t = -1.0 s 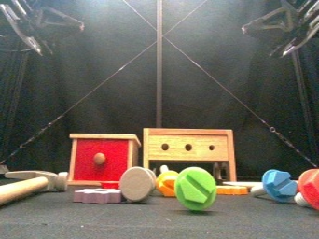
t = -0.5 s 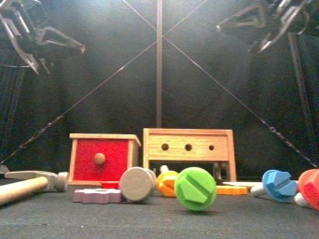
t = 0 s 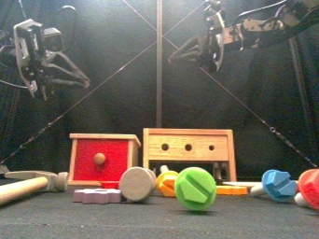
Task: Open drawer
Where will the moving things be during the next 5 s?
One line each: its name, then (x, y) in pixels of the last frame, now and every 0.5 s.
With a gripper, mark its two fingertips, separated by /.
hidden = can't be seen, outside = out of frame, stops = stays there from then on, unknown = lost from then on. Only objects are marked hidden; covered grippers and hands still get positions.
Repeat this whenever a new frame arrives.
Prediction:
left gripper: (89, 81)/(87, 87) (93, 107)/(81, 130) (98, 119)/(79, 144) (103, 126)/(82, 148) (106, 135)/(84, 157) (108, 142)/(86, 164) (111, 149)/(88, 170) (108, 157)/(94, 166) (106, 158)/(94, 165) (104, 157)/(91, 164) (102, 157)/(88, 164)
right gripper: (169, 59)/(171, 62) (140, 90)/(142, 93) (120, 114)/(122, 117) (113, 130)/(116, 132) (114, 134)/(116, 135) stops

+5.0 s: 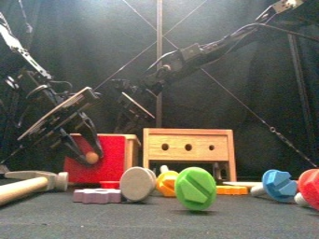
left gripper: (102, 157)/(88, 164) (99, 155)/(85, 164) (95, 155)/(81, 164) (93, 154)/(79, 163) (95, 150)/(75, 166) (96, 138)/(74, 158) (88, 120)/(72, 141) (83, 89)/(73, 112) (74, 84)/(70, 107) (82, 98)/(77, 115) (80, 101)/(75, 118)
right gripper: (114, 134)/(117, 135) (114, 134)/(117, 135) (114, 134)/(117, 135) (114, 134)/(117, 135) (114, 134)/(117, 135) (112, 132)/(115, 133) (108, 128)/(111, 130) (113, 115)/(116, 117) (127, 109)/(131, 111) (134, 131)/(137, 133) (126, 135)/(130, 137)

